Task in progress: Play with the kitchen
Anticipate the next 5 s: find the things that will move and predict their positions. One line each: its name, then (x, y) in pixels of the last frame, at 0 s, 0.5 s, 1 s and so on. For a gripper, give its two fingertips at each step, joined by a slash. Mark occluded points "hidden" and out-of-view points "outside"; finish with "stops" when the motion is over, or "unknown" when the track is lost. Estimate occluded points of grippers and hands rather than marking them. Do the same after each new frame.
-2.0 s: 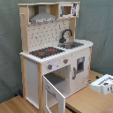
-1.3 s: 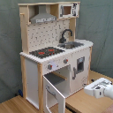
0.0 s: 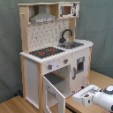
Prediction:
gripper: (73, 92)/(81, 87) (70, 93)/(77, 89) (70, 90)/(77, 86) (69, 91)/(76, 88) (68, 93)/(74, 90) (69, 94)/(74, 91) (70, 97)/(74, 94) (69, 98)/(72, 97) (67, 99)/(70, 99) (65, 101)/(67, 102) (64, 104)/(66, 106)

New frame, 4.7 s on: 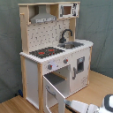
gripper: (65, 102)/(67, 104) (64, 105)/(65, 108) (63, 107)/(64, 111) (62, 107)/outside (60, 106)/outside (57, 105)/outside (56, 104)/(57, 111) (56, 104)/(56, 108) (56, 105)/(56, 105) (59, 103)/(59, 103) (62, 101)/(62, 101)

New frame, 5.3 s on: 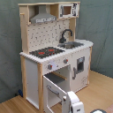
white toy oven door with window: (56, 102) (58, 101) (60, 100) (62, 99) (63, 98) (63, 97) (64, 96) (64, 95) (64, 94) (63, 92) (62, 91)
gripper: (65, 98)/(65, 98) (70, 97)/(70, 97) (74, 95)/(74, 95) (78, 93)/(78, 93) (79, 90)/(79, 90) (77, 88)/(77, 88) (75, 87)/(75, 87) (73, 87)/(73, 87) (72, 87)/(72, 87) (71, 85)/(71, 85) (69, 82)/(69, 82)

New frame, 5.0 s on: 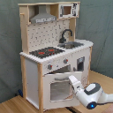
white toy oven door with window: (62, 91) (60, 89) (57, 87) stops
gripper: (69, 82)/(69, 82) (67, 79)/(67, 79) (65, 75)/(65, 75) (67, 76)/(67, 76) (67, 73)/(70, 80) (68, 74)/(71, 81) (71, 74)/(74, 81) (72, 73)/(76, 79) (73, 74)/(77, 79) (72, 75)/(78, 79) (72, 75)/(79, 78)

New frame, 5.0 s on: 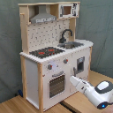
gripper: (72, 75)/(79, 78) (71, 74)/(78, 75) (69, 73)/(77, 72) (66, 71)/(74, 70) (63, 71)/(71, 68) (62, 70)/(70, 66) (64, 67)/(71, 64) (65, 61)/(73, 59) (66, 55)/(73, 53) (66, 49)/(73, 47) (66, 44)/(73, 42)

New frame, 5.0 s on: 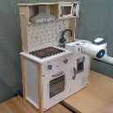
gripper: (66, 44)/(73, 42) (65, 39)/(72, 37) (64, 33)/(71, 31) (63, 28)/(69, 26) (61, 24)/(68, 23) (61, 20)/(68, 19) (60, 17)/(67, 16) (59, 16)/(65, 15) (57, 15)/(64, 14) (56, 14)/(63, 14) (59, 14)/(59, 14)

